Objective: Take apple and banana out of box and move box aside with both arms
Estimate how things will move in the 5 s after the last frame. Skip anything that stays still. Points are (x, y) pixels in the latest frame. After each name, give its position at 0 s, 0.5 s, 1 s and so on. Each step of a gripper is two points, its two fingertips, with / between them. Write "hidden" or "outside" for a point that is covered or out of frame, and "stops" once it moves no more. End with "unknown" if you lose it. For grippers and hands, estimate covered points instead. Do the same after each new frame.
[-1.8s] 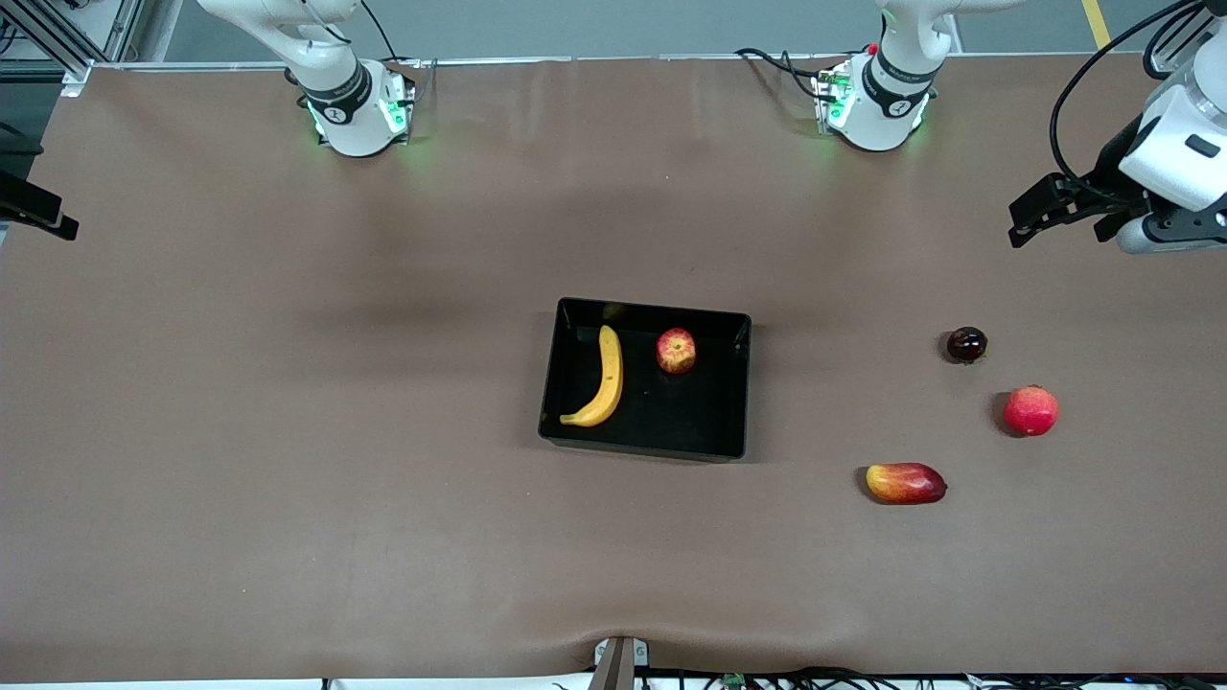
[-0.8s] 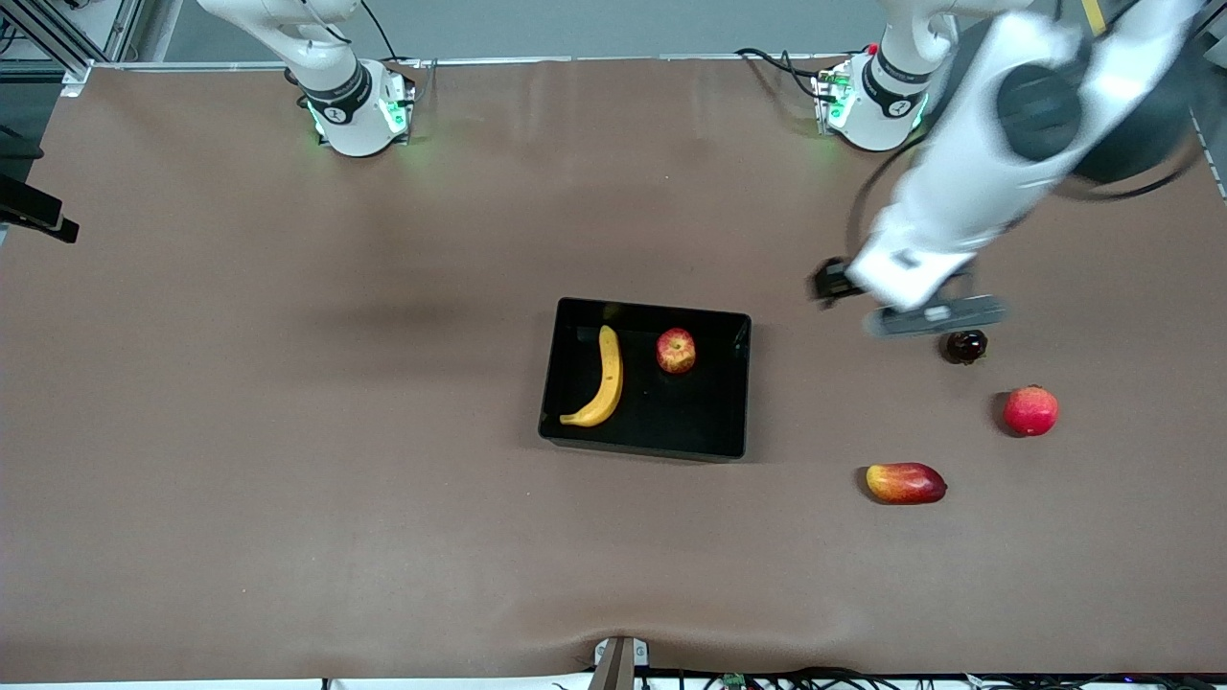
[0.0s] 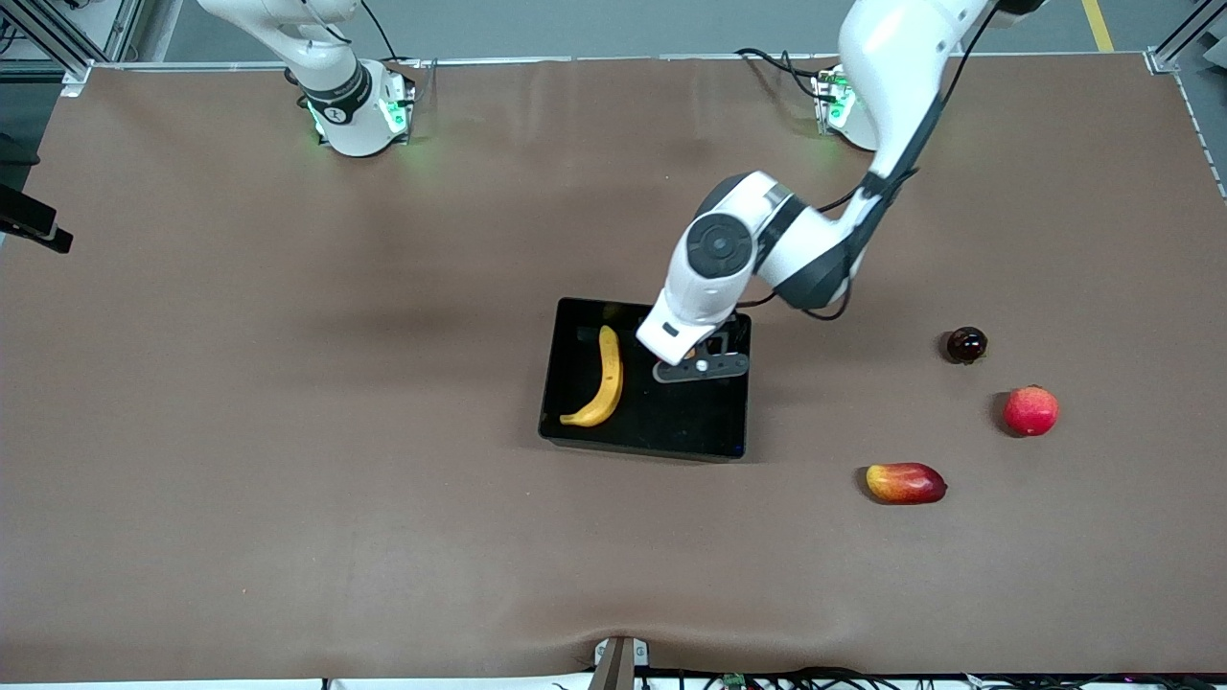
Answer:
red-yellow apple: hidden (675, 351) (724, 357) (774, 364) (904, 374) (920, 384) stops
robot's left gripper: (652, 345)/(707, 340) (645, 348)/(695, 346) (654, 359)/(690, 357) (751, 372)/(795, 367) (896, 371)/(940, 365) (896, 380)/(933, 375) (902, 393)/(941, 388) (884, 394)/(940, 391) (738, 371)/(797, 377) (629, 364)/(682, 368) (603, 374)/(652, 376)
robot's right gripper: outside/(68, 244) outside/(67, 247) (11, 265)/(94, 266) (10, 266)/(93, 267) (9, 265)/(92, 267) (21, 267)/(100, 267) (20, 267)/(99, 267) (19, 268)/(98, 267) (23, 273)/(101, 273) (47, 302)/(119, 304) (33, 320)/(100, 327)

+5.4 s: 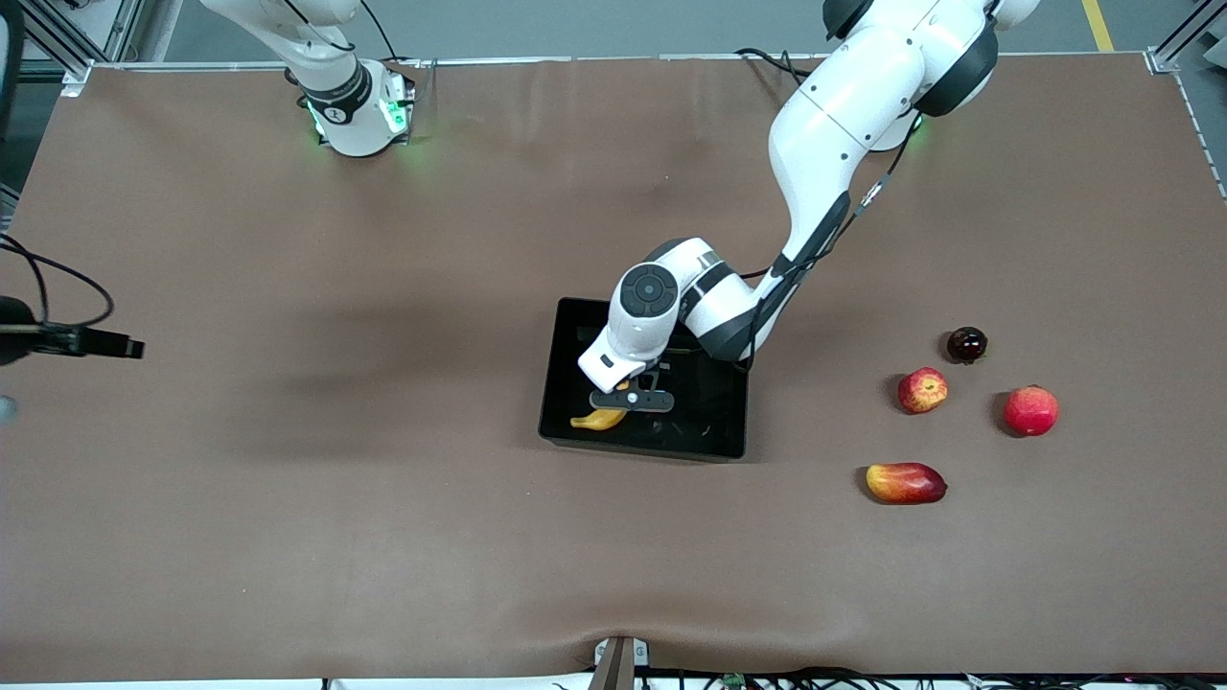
yellow banana: (612, 385) (603, 389) (601, 389) (600, 389) (600, 389) (600, 389) (600, 389) (600, 389) (589, 391) (623, 405) (813, 461)
robot's left gripper: (611, 382)/(635, 383) (623, 389)/(623, 389) (635, 390)/(635, 390) (633, 385)/(642, 386) (601, 384)/(648, 385) (587, 380)/(638, 383) (577, 374)/(627, 378) (584, 377)/(619, 380) (591, 383)/(611, 385) (626, 391)/(648, 391) (807, 449)/(832, 446)
robot's right gripper: (75, 344)/(138, 350) (188, 342)/(247, 349) (277, 327)/(334, 339) (369, 333)/(425, 341) (377, 331)/(433, 340) (372, 331)/(428, 341) (372, 331)/(428, 341) (371, 331)/(427, 341) (371, 331)/(427, 341) (374, 332)/(429, 341) (451, 334)/(505, 344)

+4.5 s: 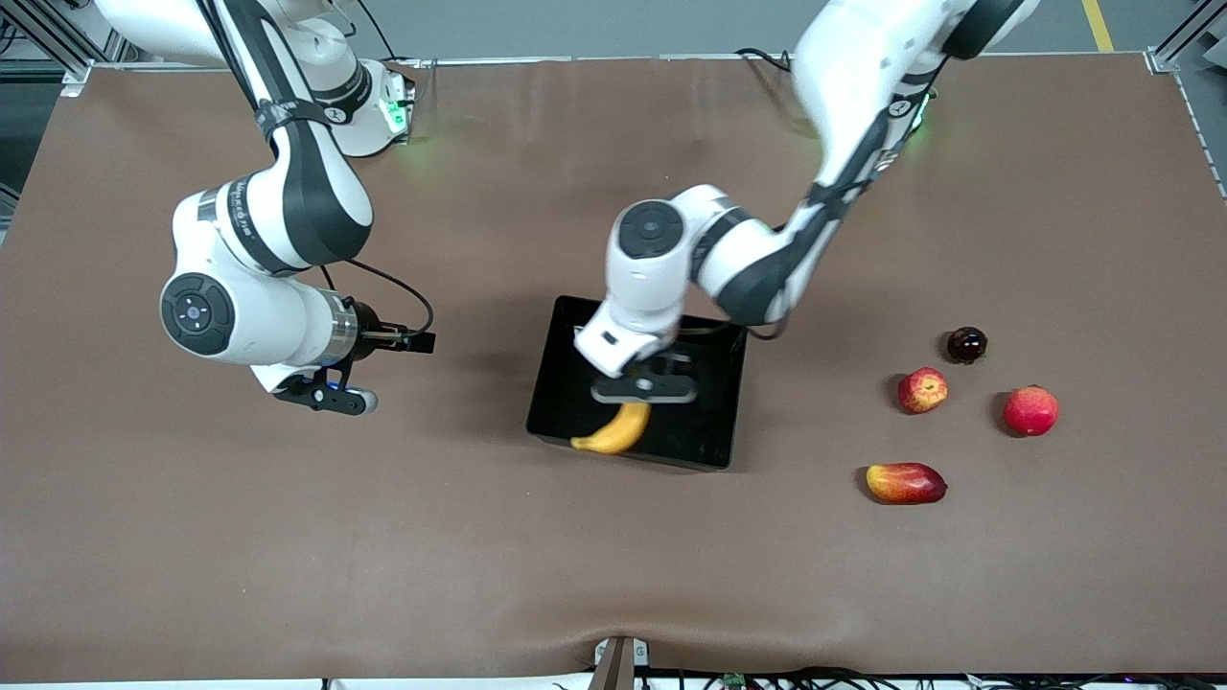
yellow banana: (621, 404) (811, 461) (970, 482) (988, 493) stops
black box: (638, 381) (638, 381) (638, 381) (638, 381) (580, 385) (503, 387) (328, 382) (240, 381) (249, 382) stops
robot's left gripper: (625, 391)/(648, 391) (806, 449)/(831, 445) (968, 472)/(991, 468) (986, 484)/(1006, 481) (981, 486)/(1014, 480) (1038, 481)/(1101, 470) (1090, 400)/(1167, 386) (1084, 330)/(1164, 318) (1048, 280)/(1126, 269) (1055, 263)/(1134, 253) (1052, 263)/(1131, 253)
robot's right gripper: (374, 331)/(429, 341) (450, 334)/(505, 344) (526, 345)/(574, 353) (544, 355)/(557, 357) (535, 359)/(537, 359) (403, 352)/(406, 352) (213, 352)/(216, 352) (150, 362)/(153, 362) (159, 368)/(163, 368) (118, 375)/(157, 373) (7, 400)/(76, 389)

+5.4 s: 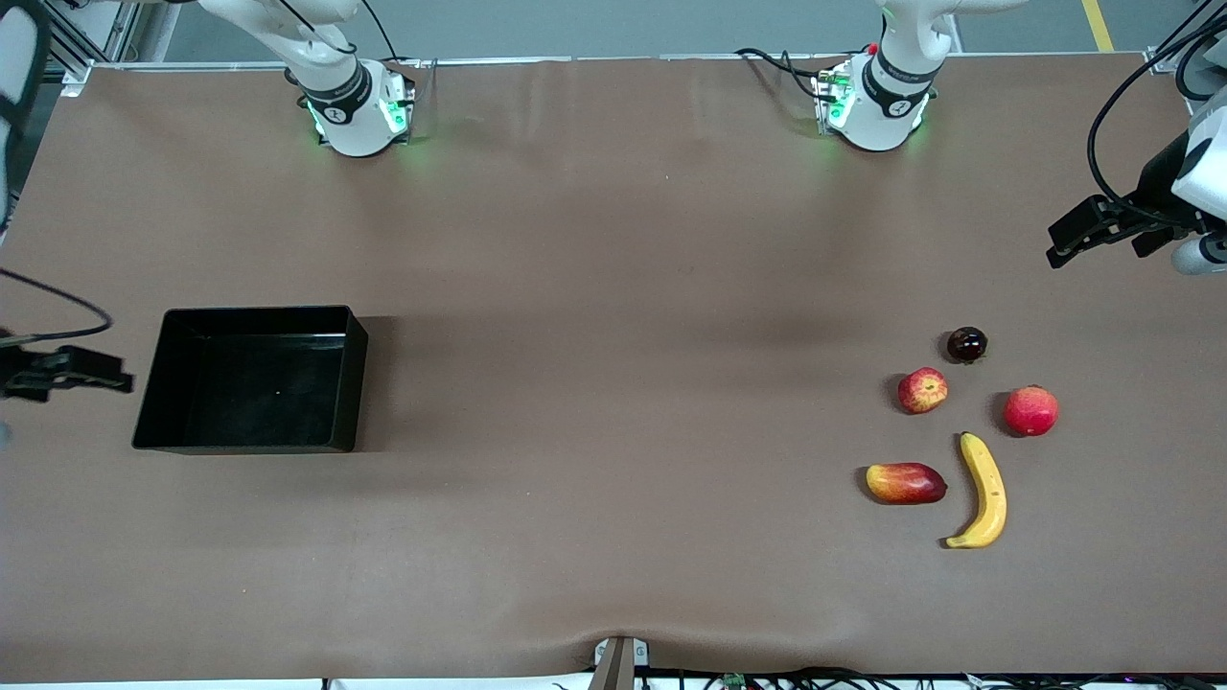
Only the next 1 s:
robot's right gripper: (49, 394)/(128, 385) (71, 296)/(154, 290) (40, 254)/(119, 255)

